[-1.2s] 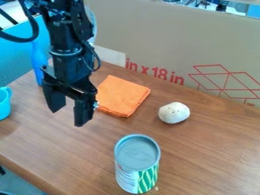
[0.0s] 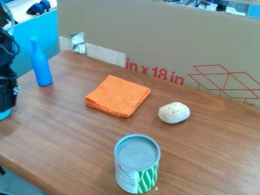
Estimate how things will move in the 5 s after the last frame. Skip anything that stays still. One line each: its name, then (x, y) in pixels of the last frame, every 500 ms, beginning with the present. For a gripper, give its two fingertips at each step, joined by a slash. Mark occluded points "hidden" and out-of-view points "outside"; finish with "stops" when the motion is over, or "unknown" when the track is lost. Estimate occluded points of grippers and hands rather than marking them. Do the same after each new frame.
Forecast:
turquoise plastic cup: (0, 104) (1, 104) (1, 104) (1, 105) (2, 102) (10, 93) (51, 116) (67, 132) (71, 134) (73, 136) (76, 137)
black robot gripper: (0, 98)/(3, 111) (0, 100)/(9, 112) (0, 101)/(15, 114) (1, 105)/(16, 116) (3, 106)/(8, 110) (12, 97)/(17, 101) (56, 120)/(62, 125) (71, 137)/(77, 143) (76, 141)/(82, 146) (46, 121)/(62, 130) (17, 101)/(42, 114)

